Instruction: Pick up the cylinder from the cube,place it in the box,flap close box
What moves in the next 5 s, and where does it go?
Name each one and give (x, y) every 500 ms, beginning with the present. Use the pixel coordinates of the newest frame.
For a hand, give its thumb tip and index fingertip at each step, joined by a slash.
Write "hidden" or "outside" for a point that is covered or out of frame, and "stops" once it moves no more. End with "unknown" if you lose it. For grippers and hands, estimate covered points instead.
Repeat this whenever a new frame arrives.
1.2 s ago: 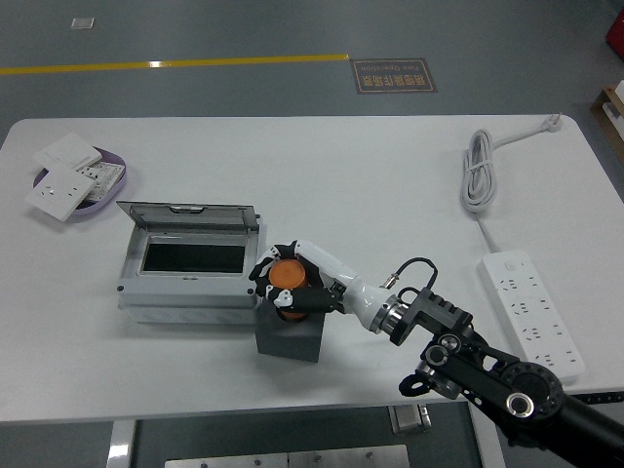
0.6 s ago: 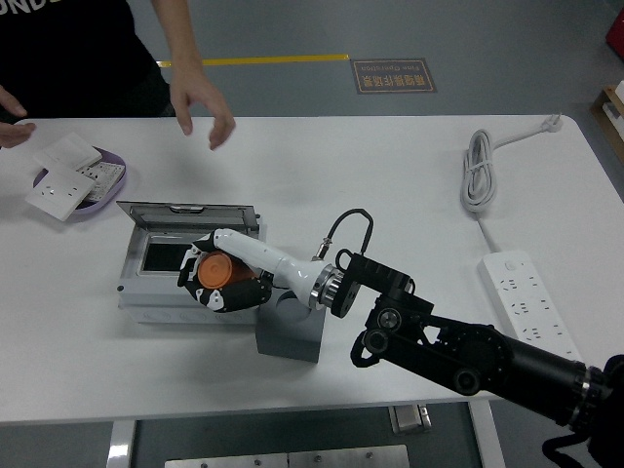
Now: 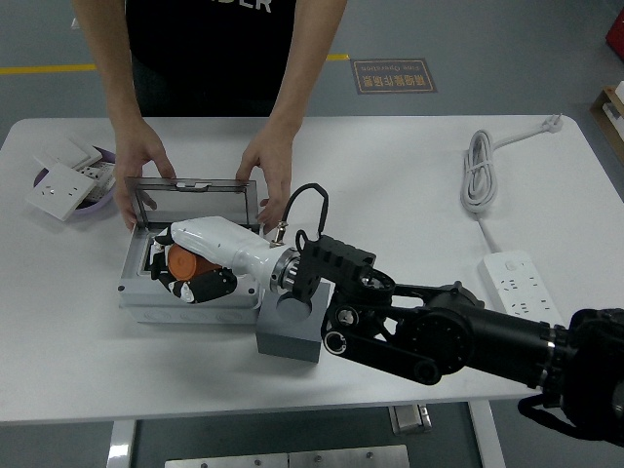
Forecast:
orange cylinder: (192, 262) (227, 244) (233, 234) (219, 241) (217, 244) hidden hidden hidden hidden hidden hidden
tinted transparent box flap: (193, 203) (195, 204) (198, 204) (199, 205) (199, 205) (199, 205) (199, 205) (199, 206) (198, 216) (198, 234) (200, 254)
black and white robot hand: (171, 287)/(154, 272) (210, 263)/(197, 249) (214, 254)/(203, 241) (199, 263)/(185, 247) (194, 261)/(181, 240) (173, 272)/(162, 232) (149, 226)/(147, 173) (167, 197)/(171, 145) (194, 221)/(191, 173) (204, 259)/(191, 212) (206, 280)/(200, 235)
human hand on the left: (173, 179)/(132, 227) (174, 180)/(134, 230) (175, 179)/(137, 234) (176, 179)/(138, 235) (177, 180)/(138, 235) (177, 180)/(138, 234) (175, 179)/(138, 234) (174, 178)/(137, 234) (174, 178)/(137, 235) (170, 179)/(135, 235) (129, 148)/(107, 196)
human hand on the right: (240, 181)/(265, 231) (238, 180)/(270, 224) (239, 178)/(272, 222) (241, 178)/(271, 223) (240, 178)/(270, 223) (240, 178)/(270, 225) (240, 178)/(270, 227) (241, 179)/(270, 228) (241, 180)/(272, 227) (242, 183)/(274, 225) (219, 170)/(248, 197)

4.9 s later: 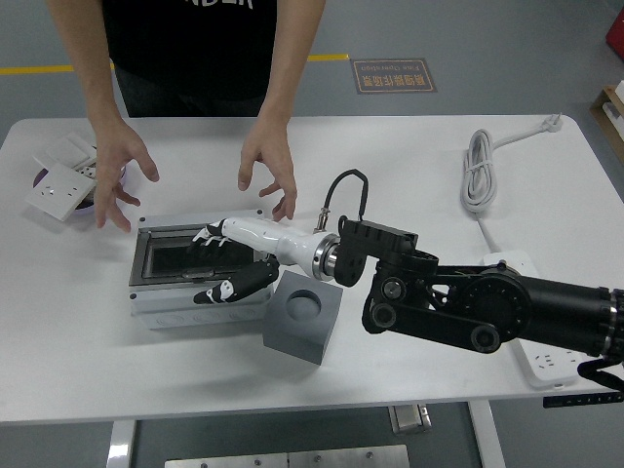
black and white robot hand: (195, 298)/(188, 251) (248, 205)/(246, 171) (322, 173)/(325, 145) (397, 167)/(402, 145) (403, 165)/(406, 145) (416, 159)/(419, 137) (422, 154)/(427, 131) (423, 152)/(430, 128) (426, 150)/(432, 126) stops
human hand on the left: (156, 179)/(128, 230) (19, 24)/(24, 59) outside outside outside outside outside outside outside outside outside
human hand on the right: (242, 188)/(276, 219) (127, 96)/(137, 105) outside outside outside outside outside outside outside outside outside

